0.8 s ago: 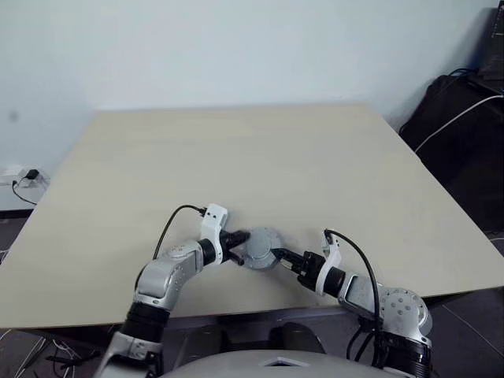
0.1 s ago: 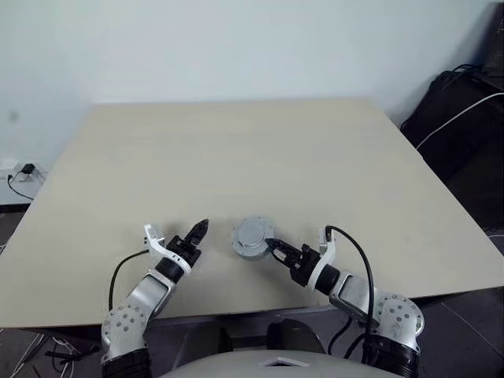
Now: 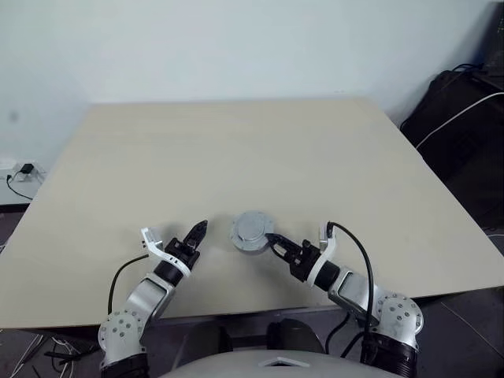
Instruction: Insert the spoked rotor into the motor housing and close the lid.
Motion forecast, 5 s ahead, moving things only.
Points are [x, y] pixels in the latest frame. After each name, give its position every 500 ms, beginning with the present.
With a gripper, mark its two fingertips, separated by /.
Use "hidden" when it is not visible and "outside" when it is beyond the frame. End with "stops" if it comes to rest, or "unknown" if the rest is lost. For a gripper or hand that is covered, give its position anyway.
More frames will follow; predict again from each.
gray motor housing with lid: [253, 233] [246, 229] [239, 225] [233, 221] [224, 211] [206, 191] [206, 185] [211, 191] [206, 196] [209, 196] [212, 195]
left gripper: [207, 220]/[202, 234] [216, 218]/[213, 234] [225, 216]/[224, 234] [232, 215]/[233, 234] [223, 205]/[223, 223] [207, 184]/[206, 202] [207, 177]/[207, 193] [214, 183]/[214, 198] [208, 203]/[203, 219] [172, 215]/[187, 219] [154, 213]/[187, 208]
right gripper: [265, 234]/[266, 244] [259, 229]/[260, 239] [253, 225]/[254, 235] [248, 221]/[250, 231] [251, 230]/[258, 240] [262, 233]/[281, 232] [272, 229]/[300, 221] [277, 228]/[305, 220] [279, 227]/[309, 222] [288, 220]/[320, 219] [298, 215]/[331, 217]

